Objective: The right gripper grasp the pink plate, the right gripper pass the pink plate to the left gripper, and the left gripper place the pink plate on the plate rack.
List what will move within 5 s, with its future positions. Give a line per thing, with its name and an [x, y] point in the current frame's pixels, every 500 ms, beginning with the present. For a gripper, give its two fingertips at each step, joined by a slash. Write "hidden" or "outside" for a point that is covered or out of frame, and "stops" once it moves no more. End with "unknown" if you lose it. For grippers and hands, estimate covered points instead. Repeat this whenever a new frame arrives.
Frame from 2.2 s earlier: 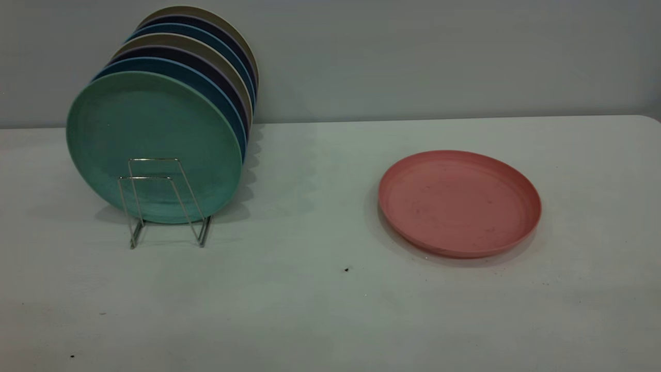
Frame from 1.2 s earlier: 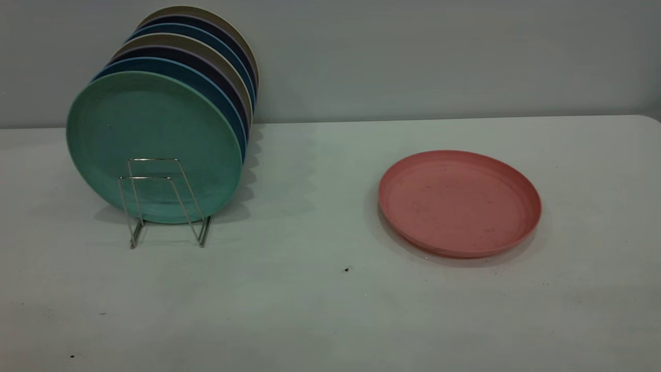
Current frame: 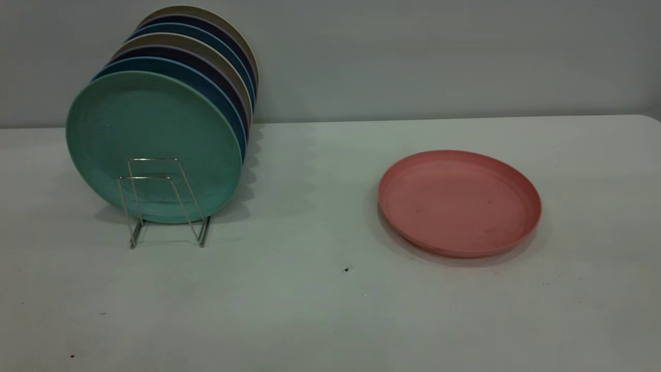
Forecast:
pink plate: [460, 204] [460, 204] [460, 204] [460, 204] [460, 204] [437, 192] [401, 173] [375, 154] [370, 139] [357, 130] [250, 72]
robot's left gripper: outside outside/[36, 3] [184, 86]/[222, 90] [237, 112]/[275, 114] [240, 103]/[278, 105] [240, 103]/[278, 105] [261, 109]/[301, 105] [281, 124]/[314, 116] [300, 126]/[307, 124] [299, 102]/[305, 101] outside
robot's right gripper: outside [646, 97]/outside [560, 178]/[597, 184] [543, 181]/[568, 201] [521, 212]/[542, 233] [505, 219]/[514, 227] [475, 196]/[476, 197] [442, 163]/[443, 164] [430, 163]/[432, 166] [449, 70]/[464, 88] outside

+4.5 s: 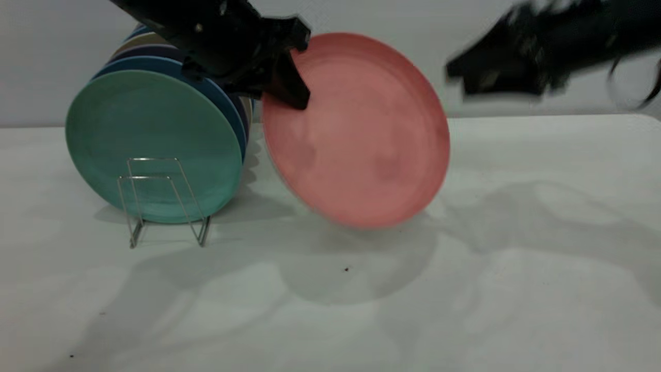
pink plate: [355, 130] [244, 69] [110, 22] [94, 35] [95, 57] [106, 85] [110, 94] [123, 121] [136, 146] [144, 165] [145, 165]
robot's left gripper: [298, 103]/[304, 102] outside outside outside outside/[88, 2] [99, 21]/[98, 28] [104, 32]/[102, 39] [105, 29]/[103, 46] [105, 26]/[103, 50] outside outside
robot's right gripper: [454, 60]/[468, 78] outside outside outside outside outside outside outside outside outside outside

